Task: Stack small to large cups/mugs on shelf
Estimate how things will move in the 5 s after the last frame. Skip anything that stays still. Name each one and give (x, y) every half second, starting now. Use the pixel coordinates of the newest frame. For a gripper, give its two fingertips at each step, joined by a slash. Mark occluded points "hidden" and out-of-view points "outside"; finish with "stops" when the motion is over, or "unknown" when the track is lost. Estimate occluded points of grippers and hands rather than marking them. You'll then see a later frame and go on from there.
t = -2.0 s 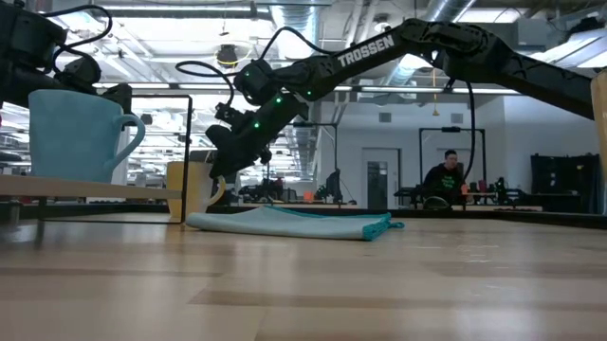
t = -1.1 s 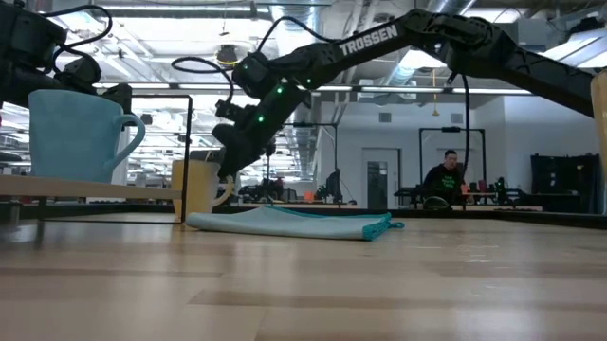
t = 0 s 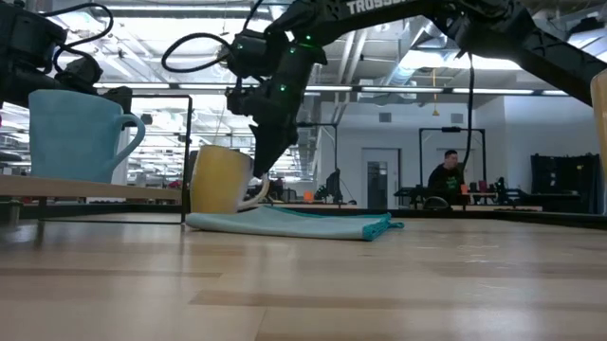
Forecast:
yellow and white mug: (224, 182) (230, 180) (243, 175) (229, 173) (215, 172) (204, 170) (206, 173) (209, 177) stops
light blue cloth with teal trim: (292, 224) (292, 224) (292, 224) (302, 227) (309, 228) stops
robot's right gripper: (257, 178)/(258, 178) (265, 178)/(267, 178) (275, 162)/(277, 162) (272, 160)/(274, 160) (254, 153)/(257, 154) (249, 149)/(253, 151) (247, 148)/(254, 151) (255, 149)/(263, 153) (256, 149)/(263, 154) (248, 161)/(255, 165) (252, 172)/(258, 175)

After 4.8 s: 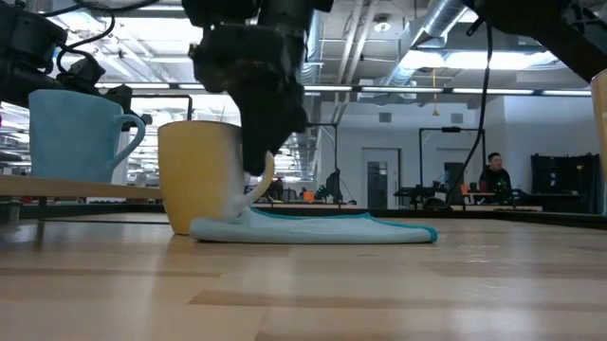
yellow and white mug: (207, 178) (207, 177) (203, 168) (179, 105) (149, 62) (131, 58) (121, 58) (107, 72) (93, 86) (96, 103) (104, 111)
robot's right gripper: (251, 174)/(257, 177) (254, 173)/(258, 175) (248, 165)/(252, 166) (222, 110)/(228, 115) (209, 65)/(213, 73) (171, 67)/(177, 75) (154, 54)/(162, 63) (101, 65)/(111, 76) (124, 95)/(133, 105) (146, 115)/(154, 121) (155, 121)/(163, 127)

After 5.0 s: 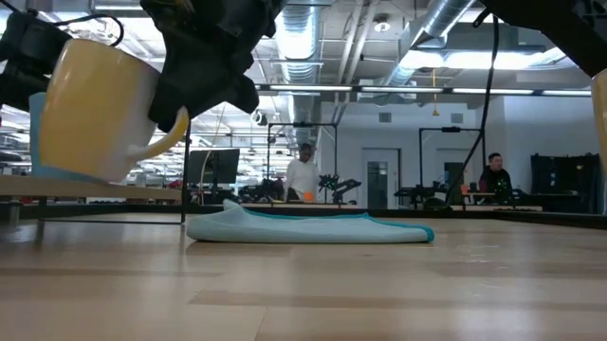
yellow and white mug: (104, 111) (106, 117) (81, 112) (69, 109) (73, 110) (73, 113) (72, 117) (72, 117) (72, 117) (48, 114) (25, 112)
robot's right gripper: (155, 121)/(163, 127) (150, 116)/(161, 125) (126, 99)/(138, 109) (111, 86)/(122, 97) (117, 91)/(128, 101) (131, 129)/(142, 138) (121, 129)/(131, 137) (118, 126)/(128, 134) (114, 123)/(130, 136) (88, 100)/(111, 118) (67, 77)/(92, 100)

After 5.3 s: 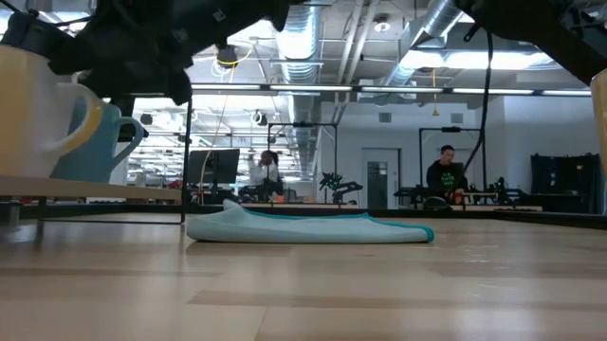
robot's right gripper: (51, 69)/(78, 94) (39, 76)/(66, 105) (47, 81)/(73, 108) (40, 72)/(67, 100) (35, 64)/(62, 94) (48, 80)/(75, 107) (67, 105)/(94, 131) (119, 149)/(144, 168) (156, 155)/(180, 167) (151, 141)/(175, 154) (156, 148)/(181, 160)

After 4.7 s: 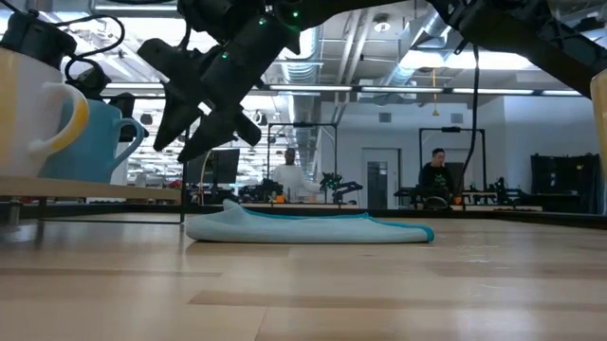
robot's right gripper: (157, 150)/(181, 162) (154, 129)/(178, 142) (139, 104)/(160, 117) (127, 90)/(148, 106) (111, 79)/(134, 100) (131, 94)/(148, 112) (130, 90)/(148, 109) (132, 92)/(151, 110) (138, 96)/(156, 114) (129, 102)/(147, 121) (122, 102)/(141, 122)

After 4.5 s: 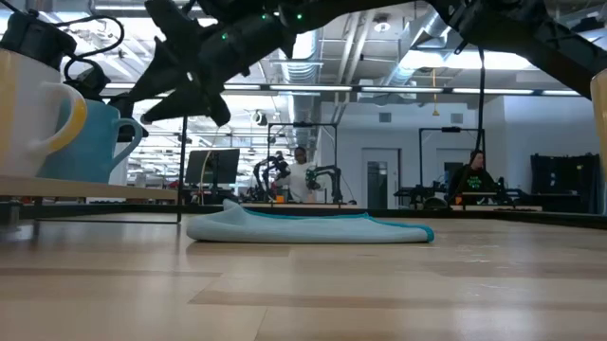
robot's right gripper: (129, 102)/(147, 121) (122, 102)/(141, 122) (120, 103)/(140, 124) (117, 106)/(138, 127) (183, 142)/(205, 159) (322, 110)/(332, 122) (351, 12)/(363, 25) outside outside outside outside

